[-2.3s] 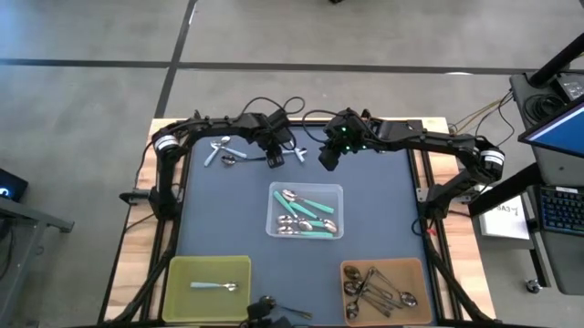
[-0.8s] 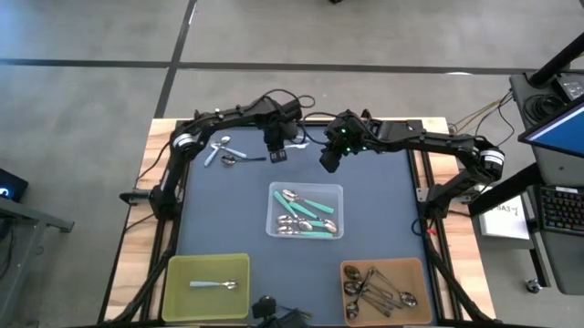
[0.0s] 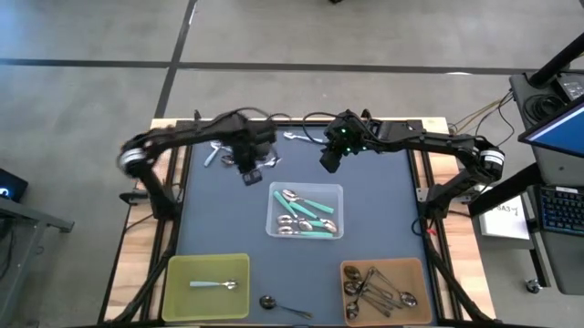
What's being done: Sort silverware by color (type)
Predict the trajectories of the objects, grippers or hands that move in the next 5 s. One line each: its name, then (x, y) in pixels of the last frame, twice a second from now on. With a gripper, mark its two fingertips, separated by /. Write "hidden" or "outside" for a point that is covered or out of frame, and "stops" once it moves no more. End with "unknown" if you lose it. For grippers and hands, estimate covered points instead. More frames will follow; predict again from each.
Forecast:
light blue handled spoon: (261, 165) (248, 201) (235, 237) (223, 272) stops
light blue handled spoon: (214, 284) (213, 289) (212, 293) stops
robot's left gripper: (247, 170)/(247, 171) (213, 234)/(213, 235) (192, 271)/(193, 276) (203, 261)/(203, 267) (216, 206)/(219, 211) (230, 150)/(234, 153) (216, 152)/(219, 155) (207, 156)/(211, 159) (206, 161)/(210, 163) (203, 165)/(203, 165) (213, 167)/(213, 167)
robot's right gripper: (322, 150)/(325, 145) (321, 150)/(325, 145) (320, 148)/(323, 143) (320, 148)/(324, 144) (320, 149)/(324, 144) (321, 149)/(324, 143) (323, 143)/(326, 138) (325, 139)/(329, 134) stops

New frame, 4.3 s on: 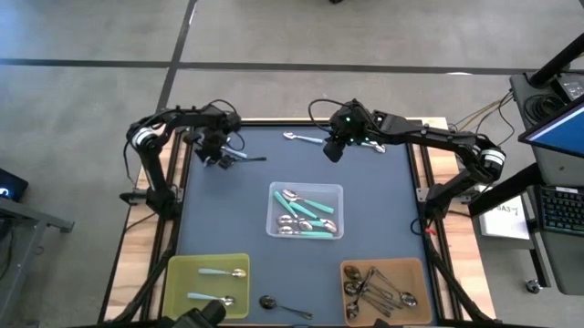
light blue handled spoon: (217, 151) (219, 152) (221, 152) (223, 152) (222, 152) (222, 151) (223, 162) (225, 174) (221, 175) (216, 173) (215, 173)
dark metal spoon: (243, 159) (243, 159) (244, 159) (246, 159) (244, 158) (243, 158) hidden hidden hidden (230, 171) (230, 171)
robot's left gripper: (204, 163)/(207, 165) (205, 165)/(205, 165) (217, 163)/(217, 163) (224, 161)/(226, 162) (219, 156)/(225, 157) (219, 156)/(224, 157) (216, 170)/(222, 171) (217, 186)/(222, 189) (226, 177)/(231, 179) (225, 174)/(231, 176) (210, 170)/(216, 173)

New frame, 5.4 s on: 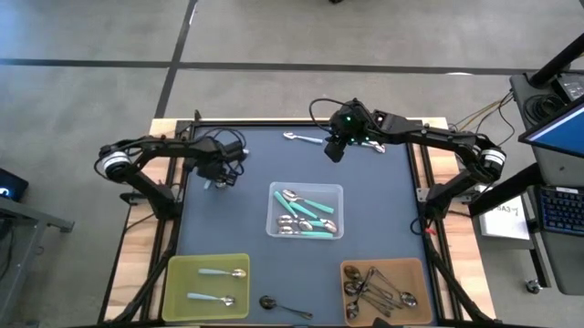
light blue handled spoon: (215, 173) (224, 173) (233, 172) (220, 236) (204, 281) (205, 302) stops
robot's left gripper: (207, 181)/(212, 183) (213, 179)/(214, 179) (232, 177)/(232, 178) (206, 249)/(206, 251) (191, 285)/(191, 288) (194, 268)/(194, 272) (219, 199)/(222, 203) (225, 170)/(229, 172) stops

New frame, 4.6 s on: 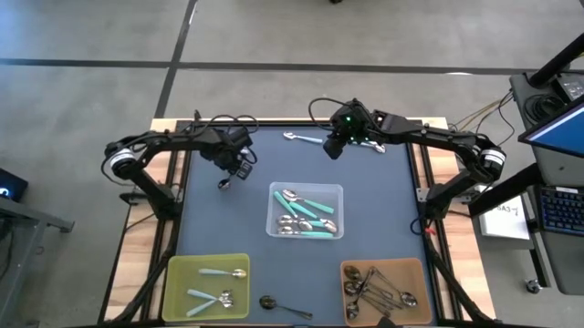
dark metal spoon: (233, 172) (232, 172) (232, 171) (255, 158) (276, 145) (288, 139) (298, 137) (306, 136) (310, 138) (326, 157) (348, 198)
robot's left gripper: (230, 167)/(233, 169) (227, 173)/(230, 175) (230, 176)/(230, 176) (246, 163)/(246, 163) (279, 147)/(279, 147) (292, 144)/(292, 144) (299, 140)/(299, 140) (308, 139)/(308, 139) (309, 140)/(309, 140) (312, 153)/(313, 156) (308, 166)/(309, 169)
robot's right gripper: (328, 135)/(332, 131) (328, 135)/(332, 131) (328, 135)/(332, 130) (327, 134)/(331, 131) (314, 128)/(319, 128) (303, 130)/(307, 130) (304, 128)/(308, 128) (305, 126)/(309, 125) (306, 124)/(307, 124) (319, 128)/(319, 128) (346, 203)/(346, 203)

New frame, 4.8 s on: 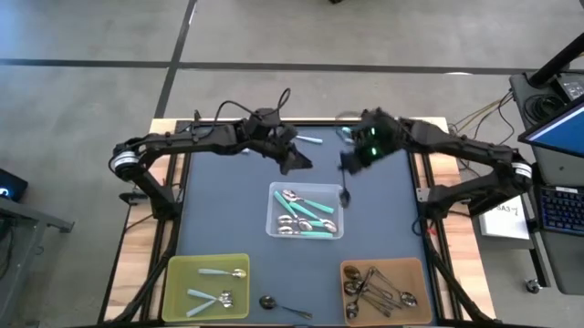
dark metal spoon: (344, 180) (353, 224) (362, 268) (371, 304) (379, 310) (383, 313) (383, 313) (383, 313) (383, 313) (383, 313) hidden
light blue handled spoon: (363, 143) (363, 143) (363, 143) (363, 143) (363, 143) (363, 143) (363, 143) (363, 143) (363, 143) (359, 142) (348, 138)
robot's left gripper: (311, 163)/(312, 166) (305, 168)/(306, 171) (305, 167)/(305, 171) (299, 173)/(299, 176) (298, 173)/(299, 177) (298, 173)/(299, 177) (299, 161)/(301, 165) (302, 135)/(305, 138) (300, 129)/(303, 132) stops
robot's right gripper: (337, 167)/(337, 167) (359, 251)/(359, 251) (383, 293)/(383, 293) (390, 300)/(391, 297) (394, 280)/(397, 273) (360, 202)/(363, 197) (357, 152)/(361, 148) (357, 149)/(360, 144) (355, 145)/(358, 141) (352, 146)/(353, 144) (350, 147)/(351, 146)

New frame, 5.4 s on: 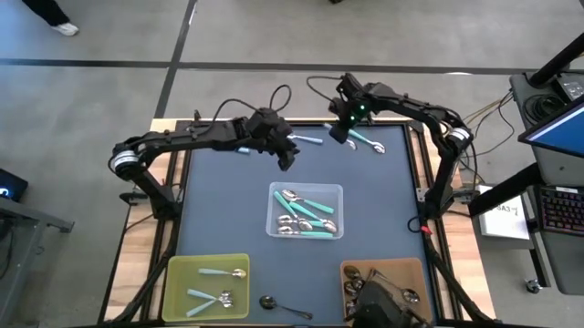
light blue handled spoon: (339, 136) (325, 129) (311, 122) (297, 115) (297, 116) (297, 116) (296, 115) (294, 118) (293, 122) (290, 135) (266, 213)
robot's left gripper: (296, 147)/(299, 151) (291, 117)/(295, 120) (287, 109)/(292, 111) (283, 104)/(287, 106) (285, 100)/(289, 102) (287, 105)/(290, 106) (285, 102)/(291, 105) (289, 103)/(292, 105) (293, 109)/(294, 110) (291, 124)/(292, 124) (274, 200)/(274, 201)
robot's right gripper: (333, 132)/(334, 131) (305, 114)/(306, 113) (294, 110)/(294, 109) (290, 111)/(290, 109) (289, 113)/(289, 112) (290, 110)/(291, 108) (291, 107)/(292, 106) (289, 111)/(289, 110) (290, 115)/(291, 110) (314, 122)/(318, 112) (322, 130)/(327, 122)

